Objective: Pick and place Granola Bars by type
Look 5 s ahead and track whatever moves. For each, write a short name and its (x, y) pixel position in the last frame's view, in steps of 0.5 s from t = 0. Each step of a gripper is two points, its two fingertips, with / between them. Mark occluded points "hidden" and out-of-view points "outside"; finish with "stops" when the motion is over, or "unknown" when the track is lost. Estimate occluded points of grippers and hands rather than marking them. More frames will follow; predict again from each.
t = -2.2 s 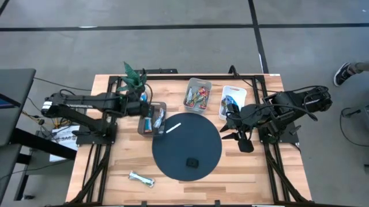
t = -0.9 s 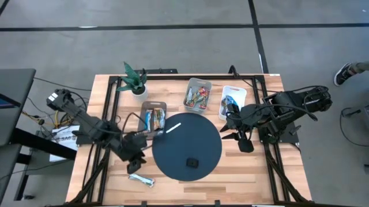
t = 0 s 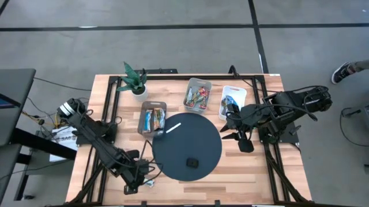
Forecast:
silver and teal granola bar: (141, 179) (141, 179) (145, 173) (149, 167) (153, 162) (150, 130) (149, 112) (151, 117) stops
robot's left gripper: (138, 174)/(138, 180) (142, 176)/(142, 182) (143, 176)/(142, 182) (142, 179)/(142, 180) (151, 165)/(151, 165) (150, 115)/(150, 115) (151, 108)/(151, 108) (152, 108)/(155, 109) (162, 103)/(167, 106) (170, 85)/(174, 90) (165, 73)/(169, 77)
robot's right gripper: (222, 138)/(221, 132) (222, 138)/(221, 133) (222, 138)/(221, 133) (222, 138)/(221, 133) (222, 138)/(221, 133) (222, 138)/(221, 133) (223, 138)/(222, 132) (222, 126)/(222, 120) (223, 125)/(223, 119) (237, 131)/(235, 125) (260, 127)/(257, 122)

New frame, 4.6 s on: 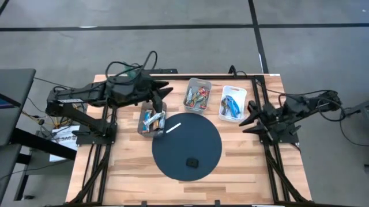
robot's left gripper: (169, 83)/(173, 87) (163, 71)/(168, 75) (161, 69)/(166, 73) (167, 77)/(171, 82) (175, 107)/(176, 114) (152, 136)/(148, 143) (138, 139)/(134, 145) (142, 135)/(140, 142) (143, 135)/(141, 141) (133, 151)/(127, 156) (128, 156)/(122, 160)
robot's right gripper: (241, 131)/(238, 126) (258, 129)/(254, 123) (244, 135)/(241, 130) (235, 139)/(233, 134) stops

